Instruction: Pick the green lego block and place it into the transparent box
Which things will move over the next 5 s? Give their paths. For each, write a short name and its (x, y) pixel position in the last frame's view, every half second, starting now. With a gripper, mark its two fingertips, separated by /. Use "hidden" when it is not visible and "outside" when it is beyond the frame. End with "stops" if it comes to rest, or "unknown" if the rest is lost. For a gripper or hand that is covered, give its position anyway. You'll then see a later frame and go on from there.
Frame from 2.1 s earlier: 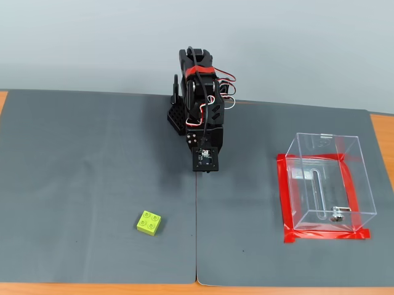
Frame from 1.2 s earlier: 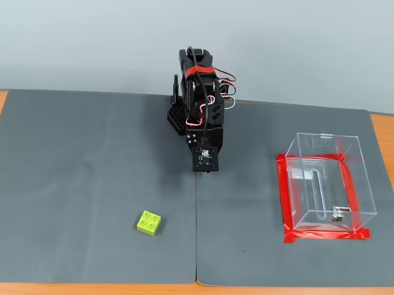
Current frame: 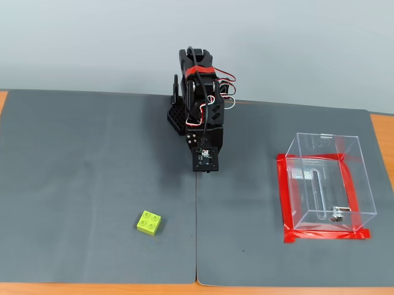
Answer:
gripper: (204, 173)/(204, 173) (204, 173)/(204, 173) (204, 173)/(204, 173) (207, 178)/(207, 178) (190, 188)/(190, 188) (164, 202)/(164, 202) (164, 214)/(163, 214) (164, 216)/(137, 210) (165, 220)/(139, 213) (164, 227)/(138, 220) (163, 230)/(139, 224)

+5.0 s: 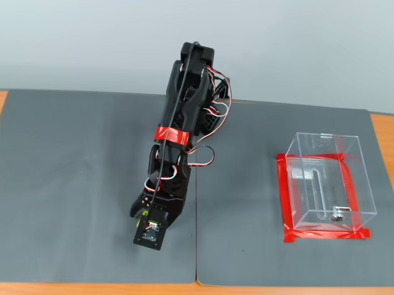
green lego block: (149, 223) (155, 223) (147, 217) (142, 210) (167, 201) (248, 197) (282, 183) (317, 169) (341, 163) (327, 193) (332, 198)
gripper: (163, 230)/(139, 224) (163, 230)/(152, 227) (155, 229)/(143, 226) (151, 216)/(139, 212) (171, 208)/(157, 205) (261, 200)/(248, 204) (324, 164)/(317, 171) (336, 150)/(332, 158) (345, 155)/(341, 164) (345, 156)/(339, 169) (346, 152)/(344, 158)

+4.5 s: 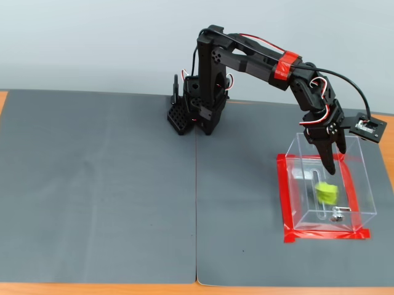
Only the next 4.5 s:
green lego block: (327, 193) (332, 198) (337, 202) stops
gripper: (345, 156)/(339, 169) (346, 152)/(344, 158) (325, 153)/(325, 153) (244, 151)/(244, 151) (211, 152)/(211, 152) (208, 155)/(208, 155) (196, 181)/(196, 181) (195, 186)/(195, 186) (196, 180)/(196, 180) (196, 180)/(196, 180)

